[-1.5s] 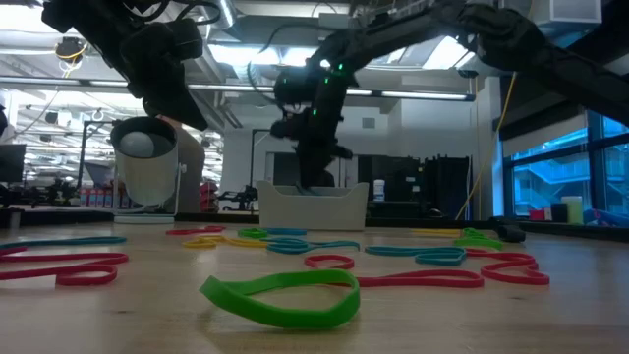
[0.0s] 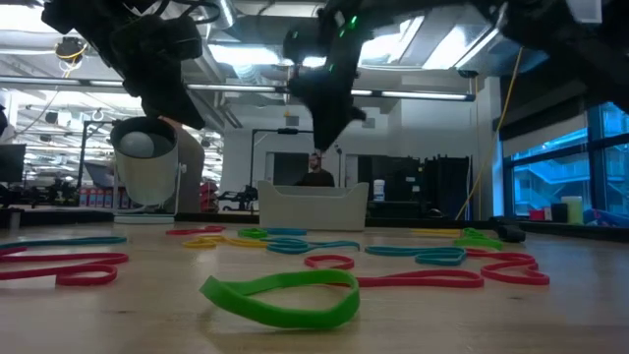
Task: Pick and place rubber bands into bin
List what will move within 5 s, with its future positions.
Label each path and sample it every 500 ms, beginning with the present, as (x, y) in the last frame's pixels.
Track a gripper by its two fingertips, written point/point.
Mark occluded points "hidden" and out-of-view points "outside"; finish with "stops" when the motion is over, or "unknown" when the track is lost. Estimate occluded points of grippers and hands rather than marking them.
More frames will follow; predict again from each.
red rubber band: (196, 230) (196, 230) (196, 230) (196, 230) (196, 230) (196, 228) (196, 222) (218, 185) (274, 110) (307, 162) (319, 188)
robot's left gripper: (202, 127)/(202, 127) (199, 125)/(199, 125) (207, 125)/(207, 125) (205, 164)/(208, 163) (183, 219)/(194, 222) (178, 238)/(185, 240) (188, 219)/(188, 219) (229, 143)/(229, 143) (287, 65)/(287, 65) (309, 125)/(309, 125) (316, 189)/(316, 189)
robot's right gripper: (318, 144)/(322, 146) (384, 83)/(384, 83) (500, 99)/(500, 100) (518, 133)/(518, 134) (518, 131)/(517, 131) (520, 130)/(519, 131) (520, 129)/(519, 130) (518, 129)/(517, 130) (516, 128)/(515, 129) (496, 123)/(496, 124) (493, 124)/(492, 125)

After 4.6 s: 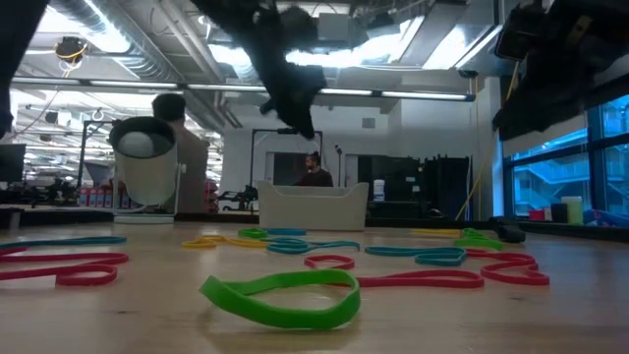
red rubber band: (313, 172) (320, 193) hidden hidden hidden hidden hidden hidden hidden hidden hidden
robot's left gripper: (313, 141)/(313, 141) (314, 194)/(315, 194) (302, 196)/(310, 196) (306, 154)/(314, 152) (300, 94)/(307, 90) (268, 101)/(268, 101) (208, 120)/(208, 120) (174, 120)/(174, 119) (171, 121)/(171, 121) stops
robot's right gripper: (496, 123)/(496, 124) (490, 124)/(490, 125) (490, 125)/(490, 125) (490, 125)/(490, 125) (491, 125)/(491, 126) (490, 124)/(490, 125) (487, 122)/(487, 123) (472, 125)/(472, 125) (438, 153)/(439, 153) (412, 224)/(417, 225) (425, 267)/(427, 267)

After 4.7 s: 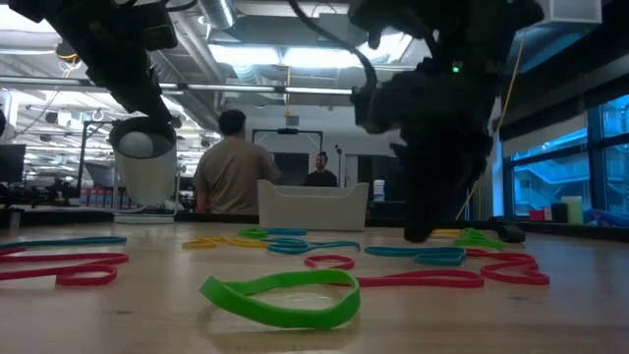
blue rubber band: (421, 255) (427, 255) (425, 206) (413, 133) (362, 145) (332, 179) (329, 200) hidden hidden hidden hidden
robot's left gripper: (169, 121)/(169, 120) (165, 119)/(165, 119) (165, 119)/(165, 119) (167, 119)/(167, 119) (179, 122)/(179, 122) (182, 123)/(182, 123) (181, 124)/(181, 124) (181, 125)/(181, 124) stops
robot's right gripper: (412, 243)/(418, 242) (431, 249)/(431, 249) (412, 148)/(412, 148) (407, 72)/(407, 72) (351, 83)/(351, 83) (328, 154)/(328, 154) (326, 194)/(326, 194) (325, 193)/(330, 194) (318, 161)/(325, 164) (337, 127)/(337, 127) (394, 103)/(394, 104)

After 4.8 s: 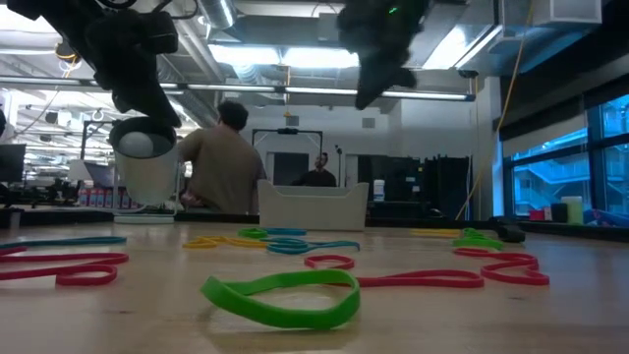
red rubber band: (62, 267) (62, 267) (62, 267) (62, 267) (62, 267) (62, 267) (65, 267) (117, 246) (180, 220) (244, 195) (261, 185)
robot's left gripper: (177, 124)/(177, 124) (173, 123)/(173, 123) (180, 110)/(180, 110) (149, 108)/(149, 108) (78, 135)/(78, 134) (35, 174)/(36, 173) (26, 262)/(17, 268) (13, 256)/(13, 256) (150, 166)/(150, 166) (270, 129)/(270, 129) (289, 145)/(289, 144)
robot's right gripper: (360, 107)/(360, 107) (454, 123)/(454, 123) (482, 155)/(482, 155) (483, 155)/(483, 156) (483, 155)/(483, 156) (484, 156)/(483, 157) (484, 157)/(484, 157) (484, 156)/(484, 157) (483, 155)/(482, 155) stops

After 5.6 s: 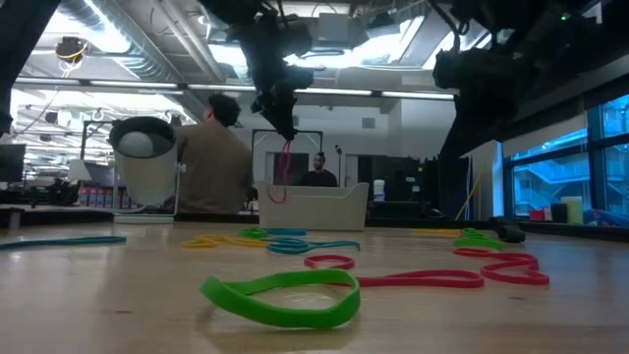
red rubber band: (281, 173) (282, 191) (293, 192) hidden hidden hidden hidden hidden hidden hidden hidden
robot's left gripper: (292, 140)/(292, 140) (294, 180)/(294, 180) (298, 182)/(298, 182) (300, 192)/(300, 192) (295, 216)/(295, 216) (286, 206)/(291, 205) (295, 152)/(302, 150) (285, 129)/(285, 129) (226, 146)/(226, 145) (180, 152)/(180, 152) (176, 151)/(176, 151)
robot's right gripper: (440, 161)/(440, 162) (435, 163)/(435, 163) (433, 161)/(433, 162) (431, 161)/(431, 161) (423, 156)/(424, 156) (423, 156)/(423, 156) (436, 164)/(436, 164) (474, 166)/(474, 166) (498, 150)/(498, 150) (490, 153)/(490, 153) (449, 171)/(449, 171)

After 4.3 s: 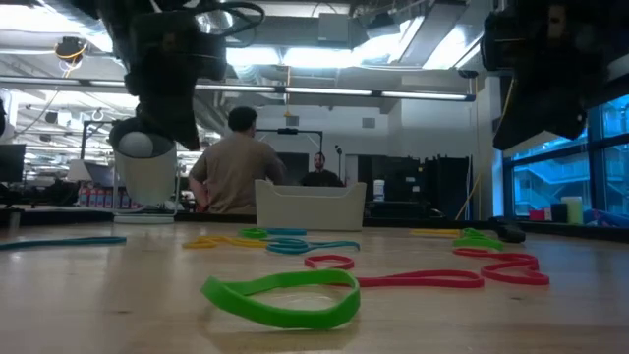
blue rubber band: (307, 246) (307, 246) (307, 246) (307, 246) (309, 241) (319, 217) (331, 183) (340, 163) (337, 193) hidden hidden
robot's left gripper: (195, 150)/(195, 150) (178, 150)/(178, 150) (175, 150)/(175, 150) (175, 150)/(175, 150) (175, 150)/(174, 150) (175, 150)/(175, 150) (185, 151)/(185, 151) (213, 150)/(213, 150) stops
robot's right gripper: (497, 147)/(497, 148) (462, 164)/(462, 164) (409, 181)/(410, 181) (337, 209)/(349, 211) (348, 257)/(355, 257) (362, 165)/(362, 165) (334, 88)/(334, 88) (337, 130)/(337, 130) (335, 193)/(336, 193) (334, 195)/(339, 195) (358, 144)/(358, 145)

